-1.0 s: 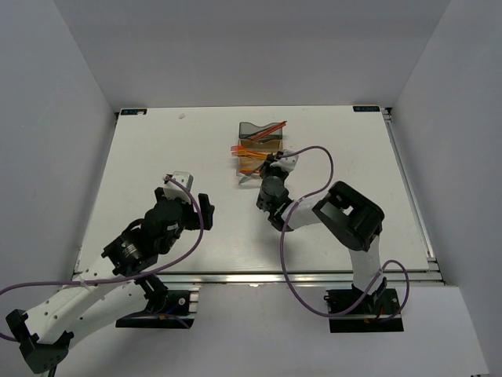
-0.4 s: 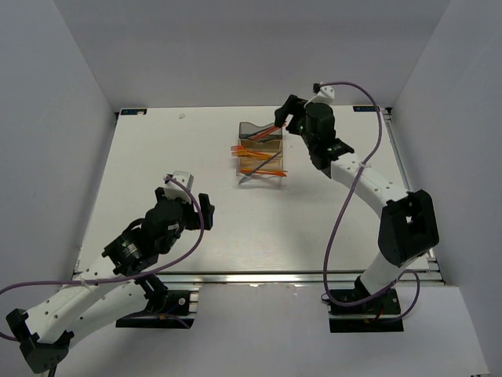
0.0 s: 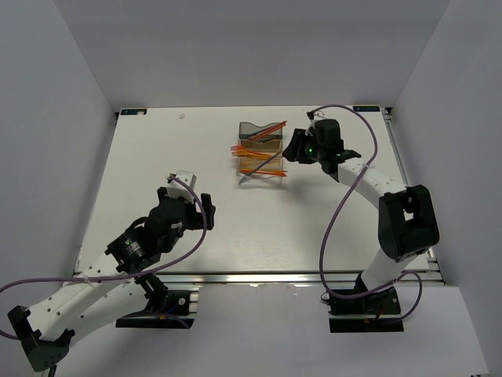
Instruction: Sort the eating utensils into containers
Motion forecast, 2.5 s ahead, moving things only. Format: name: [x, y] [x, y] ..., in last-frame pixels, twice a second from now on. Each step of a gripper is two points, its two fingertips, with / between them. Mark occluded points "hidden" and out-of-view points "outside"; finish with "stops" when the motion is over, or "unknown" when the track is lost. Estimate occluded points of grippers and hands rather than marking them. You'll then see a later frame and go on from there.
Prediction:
robot's left gripper: [187, 202]/[214, 207] [149, 198]/[176, 188] [122, 198]/[147, 182] [125, 201]/[150, 185] stops
robot's right gripper: [283, 153]/[293, 154] [296, 166]/[317, 166] [328, 194]/[352, 195] [333, 201]/[358, 202] stops

